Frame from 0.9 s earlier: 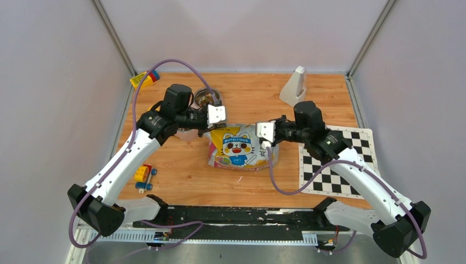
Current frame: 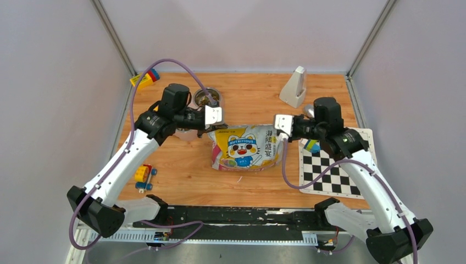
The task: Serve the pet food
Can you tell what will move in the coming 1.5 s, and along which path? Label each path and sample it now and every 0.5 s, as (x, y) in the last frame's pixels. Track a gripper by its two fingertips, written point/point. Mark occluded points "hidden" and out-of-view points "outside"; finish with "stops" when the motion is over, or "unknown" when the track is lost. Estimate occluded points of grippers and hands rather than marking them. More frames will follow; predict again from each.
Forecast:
robot's left gripper: (226, 127)/(226, 127) (216, 109)/(219, 133) (177, 80)/(195, 102) (143, 118)/(166, 127)
robot's right gripper: (274, 125)/(274, 123) (284, 129)/(292, 104) (296, 115)/(319, 93) (323, 116)/(355, 110)

